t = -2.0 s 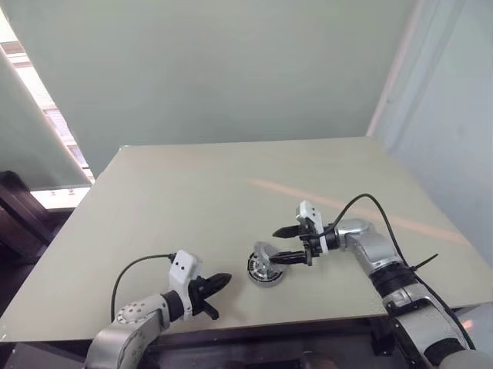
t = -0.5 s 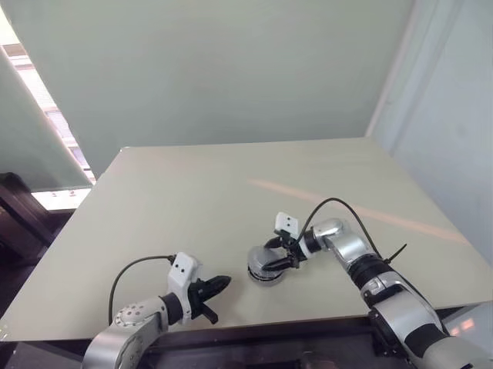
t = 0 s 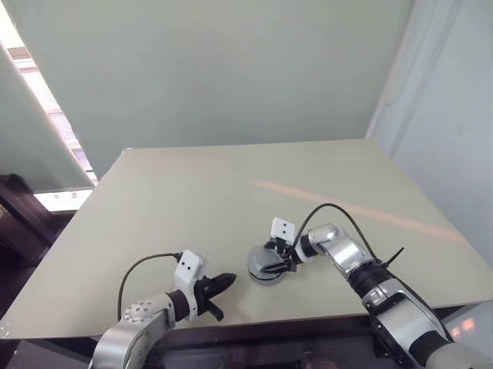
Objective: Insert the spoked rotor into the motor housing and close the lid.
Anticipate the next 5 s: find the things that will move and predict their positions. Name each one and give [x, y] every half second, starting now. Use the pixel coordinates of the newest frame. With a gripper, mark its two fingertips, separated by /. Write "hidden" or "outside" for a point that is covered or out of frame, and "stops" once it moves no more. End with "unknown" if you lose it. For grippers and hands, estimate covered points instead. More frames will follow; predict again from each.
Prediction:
left gripper: [236, 275]/[236, 278] [237, 273]/[237, 275] [239, 272]/[239, 275] [247, 270]/[247, 272] [255, 268]/[255, 270] [257, 267]/[257, 269] [257, 266]/[257, 268] [257, 264]/[257, 267] [255, 260]/[255, 262] [252, 262]/[252, 264] [251, 263]/[251, 265]
right gripper: [264, 246]/[261, 270] [264, 248]/[262, 272] [264, 249]/[263, 274] [264, 249]/[263, 275] [264, 250]/[263, 275] [265, 250]/[263, 276] [271, 246]/[272, 264] [280, 241]/[287, 244] [276, 248]/[290, 254] [268, 253]/[283, 264] [262, 266]/[274, 276]

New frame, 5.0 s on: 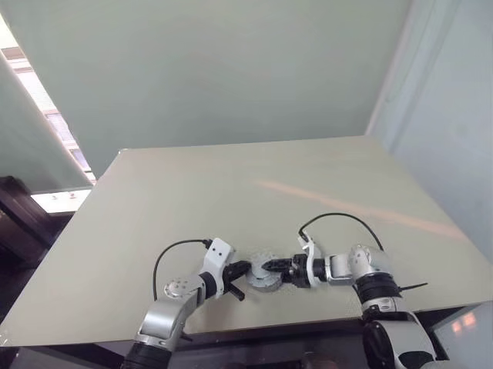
grey round motor lid: [264, 269] [260, 269] [251, 266] [240, 257] [234, 253] [233, 254] [233, 254] [233, 254] [233, 254] [233, 254] [232, 250]
round metal motor housing: [266, 274] [262, 274] [253, 271] [242, 263] [236, 259] [234, 260] [233, 259] [233, 259] [233, 259] [233, 259] [233, 254]
left gripper: [251, 263]/[251, 265] [247, 260]/[247, 262] [226, 250]/[225, 255] [210, 244]/[207, 255] [213, 241]/[210, 256] [214, 241]/[212, 258] [204, 237]/[206, 254] [223, 242]/[223, 261] [230, 244]/[228, 263] [229, 243]/[226, 261] [224, 238]/[223, 256]
right gripper: [262, 266]/[274, 276] [262, 265]/[271, 276] [256, 263]/[264, 274] [247, 254]/[254, 267] [241, 250]/[249, 263] [240, 252]/[247, 265] [240, 251]/[247, 264] [240, 251]/[247, 264] [239, 251]/[247, 264] [236, 249]/[246, 264] [238, 234]/[247, 245]

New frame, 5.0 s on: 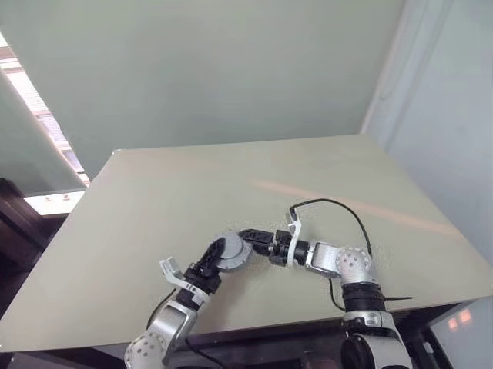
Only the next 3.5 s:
grey round motor lid: [232, 250] [184, 236] [159, 244] [161, 246] [159, 248] [153, 253] stops
round metal motor housing: [233, 254] [186, 240] [162, 248] [164, 250] [161, 252] [157, 257] stops
left gripper: [224, 238]/[223, 256] [181, 227]/[183, 242] [161, 234]/[165, 250] [163, 236]/[167, 252] [161, 238]/[165, 253] [151, 245]/[160, 258] [135, 249]/[158, 251] [132, 243]/[159, 237]
right gripper: [238, 234]/[247, 245] [242, 247]/[256, 231] [237, 276]/[248, 244] [237, 277]/[249, 245] [238, 276]/[250, 245] [239, 277]/[251, 246] [248, 268]/[262, 240] [259, 254]/[275, 232]

